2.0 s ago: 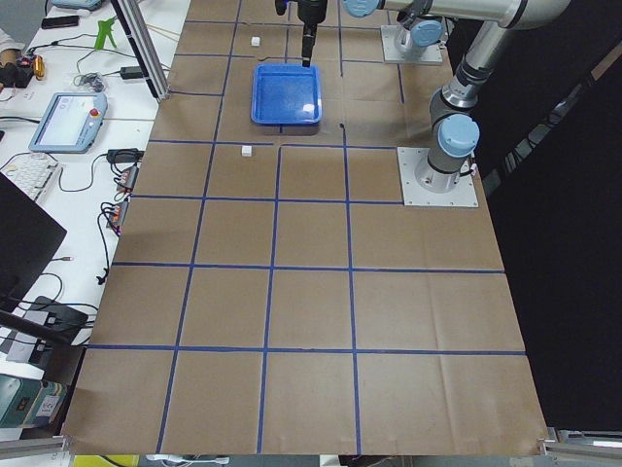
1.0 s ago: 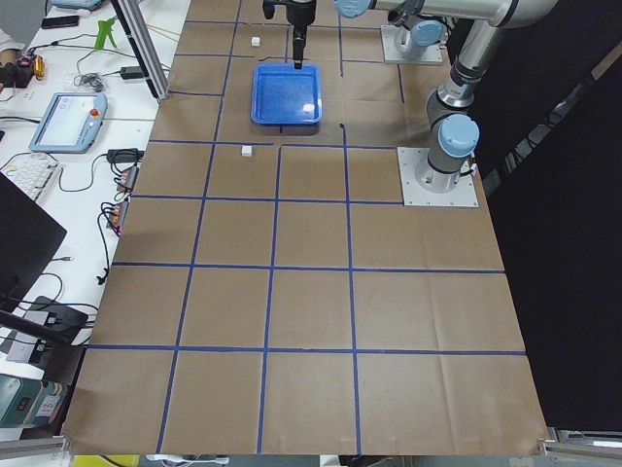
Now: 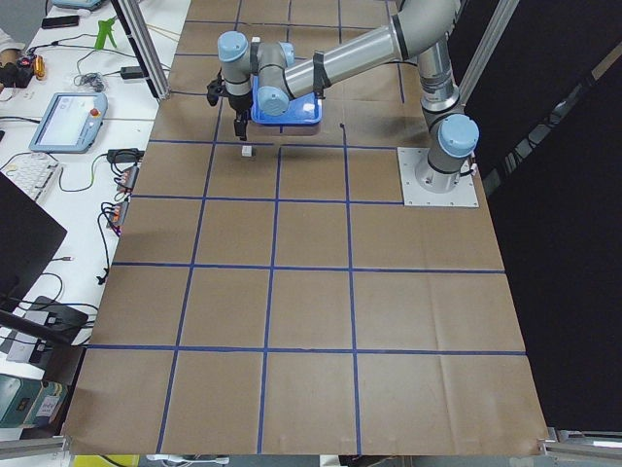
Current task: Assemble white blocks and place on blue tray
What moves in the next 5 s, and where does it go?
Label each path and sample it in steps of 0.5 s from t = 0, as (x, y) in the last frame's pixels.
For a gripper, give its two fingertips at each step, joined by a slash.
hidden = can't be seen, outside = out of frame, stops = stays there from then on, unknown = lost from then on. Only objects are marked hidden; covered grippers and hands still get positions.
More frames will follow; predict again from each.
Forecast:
small white block: (247, 151) (247, 151) (247, 151) (245, 148) (247, 129) (262, 103) (283, 98) (293, 97) stops
robot's left gripper: (245, 139)/(249, 120) (243, 157)/(248, 138) (248, 160)/(252, 145) (248, 155)/(249, 148) (246, 135)/(253, 130) (262, 104)/(270, 102) (286, 99)/(294, 99) (291, 101)/(299, 101) (290, 102)/(299, 101) (282, 98)/(302, 96) (282, 74)/(305, 72)
robot's right gripper: outside outside outside outside (263, 15)/(243, 14) (268, 32)/(249, 32) (269, 39)/(250, 39) (270, 43)/(251, 43) (269, 45)/(254, 45) stops

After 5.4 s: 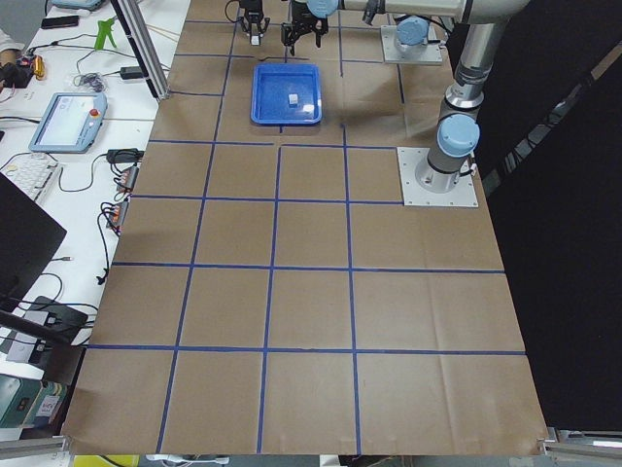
small white block: (256, 41) (251, 31) (252, 31) (267, 52) (277, 68) (284, 80) (291, 88) (292, 91) stops
robot's left gripper: (294, 56)/(317, 48) (302, 57)/(312, 40) (303, 59)/(305, 40) stops
robot's right gripper: (262, 46)/(255, 45) (255, 34)/(247, 33) (261, 36)/(253, 36) (276, 54)/(267, 54) (287, 80)/(278, 79) (294, 89)/(286, 88) (298, 95)/(290, 94) (299, 98)/(291, 97) stops

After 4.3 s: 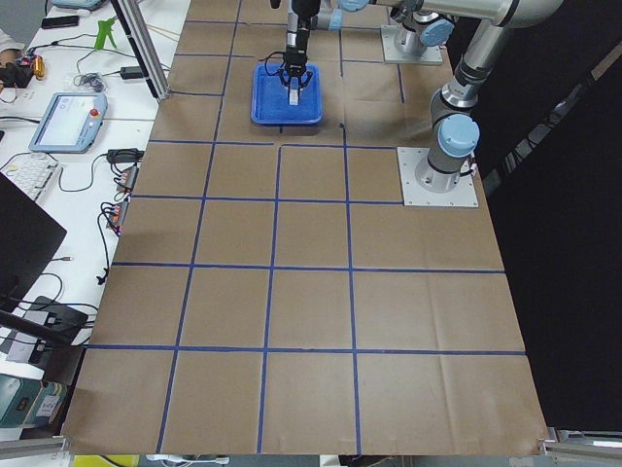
robot's right gripper: (300, 100)/(292, 99) (300, 100)/(292, 99) (301, 100)/(292, 99) (302, 99)/(290, 98) (306, 96)/(285, 94) (303, 88)/(282, 86) (300, 60)/(280, 58) (295, 23)/(282, 17) outside outside outside

